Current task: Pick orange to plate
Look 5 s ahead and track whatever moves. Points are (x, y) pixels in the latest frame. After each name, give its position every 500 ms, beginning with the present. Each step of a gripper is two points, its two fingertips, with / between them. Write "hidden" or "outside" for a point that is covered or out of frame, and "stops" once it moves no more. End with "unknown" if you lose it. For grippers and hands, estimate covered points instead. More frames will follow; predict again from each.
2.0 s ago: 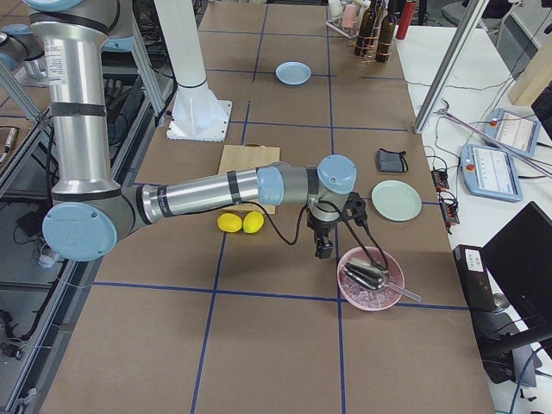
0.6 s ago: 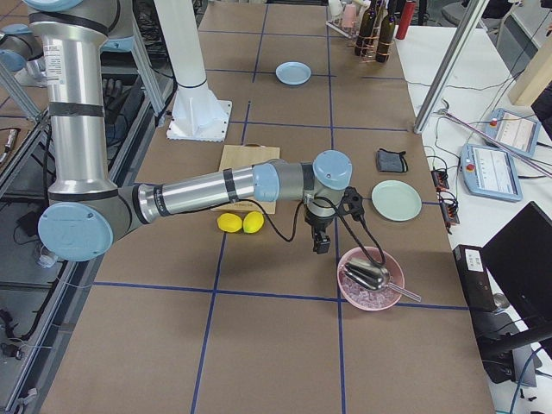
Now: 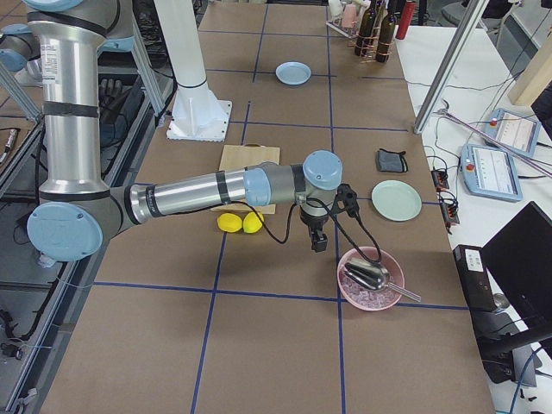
light blue plate: (293, 73) (293, 73) (293, 73) (293, 73) (293, 73) (293, 73) (293, 73) (296, 76) (298, 80) (298, 111) (296, 117)
robot's left gripper: outside outside/(300, 1) outside/(301, 1) (304, 12)/(301, 16) (299, 37)/(297, 42) (297, 54)/(296, 59) (293, 62)/(292, 67) (293, 66)/(293, 66) (301, 75)/(301, 75) (294, 104)/(294, 104) (290, 111)/(290, 111)
robot's right gripper: (306, 220)/(315, 247) (304, 220)/(313, 246) (308, 207)/(315, 232) (310, 199)/(315, 224) stops

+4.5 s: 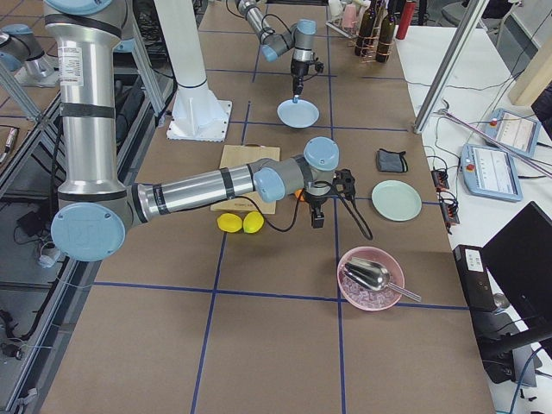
light blue plate: (298, 113) (296, 117) (295, 121) (293, 125) stops
orange: (304, 191) (304, 191) (304, 191) (304, 191) (304, 191) (304, 191) (304, 191) (304, 191) (301, 173) (299, 153) (297, 134)
robot's left gripper: (293, 105)/(293, 105) (290, 111)/(290, 112) (291, 107)/(293, 110) (292, 98)/(294, 102) (292, 97)/(294, 100) (292, 97)/(293, 100) (292, 97)/(293, 100) (291, 96)/(293, 99) (291, 95)/(293, 98) (291, 95)/(292, 97) (292, 87)/(293, 88)
robot's right gripper: (310, 199)/(315, 224) (309, 198)/(314, 223) (310, 192)/(315, 216) (316, 168)/(318, 189) (312, 171)/(313, 190) (308, 176)/(310, 194) (306, 179)/(307, 197) (305, 182)/(306, 200) (305, 184)/(306, 200) (305, 163)/(307, 178) (296, 124)/(295, 138)

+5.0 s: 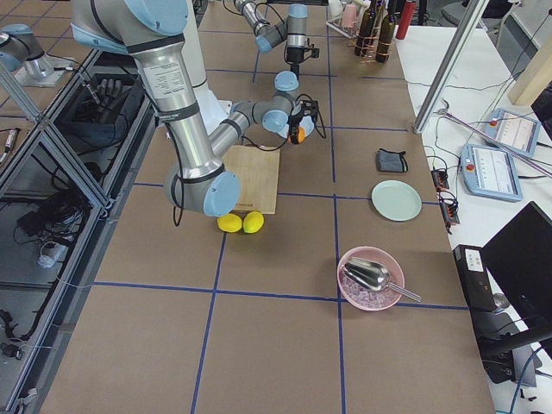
orange: (297, 135) (296, 131) (296, 127) (295, 124) (295, 123) (295, 123) hidden (295, 123) stops
robot's left gripper: (292, 88)/(293, 90) (292, 75)/(292, 75) (290, 73)/(291, 72) (290, 73)/(291, 72) (290, 73)/(291, 72) (290, 73)/(291, 73) (294, 66)/(293, 68) (307, 31)/(301, 36) (312, 0)/(305, 6) outside outside
robot's right gripper: (296, 125)/(295, 139) (294, 116)/(292, 130) (296, 117)/(294, 131) (296, 116)/(294, 131) (295, 112)/(293, 127) (295, 111)/(292, 130) (311, 151)/(311, 172) (327, 216)/(333, 243) (322, 252)/(331, 281) (321, 250)/(331, 280) (324, 248)/(335, 277)

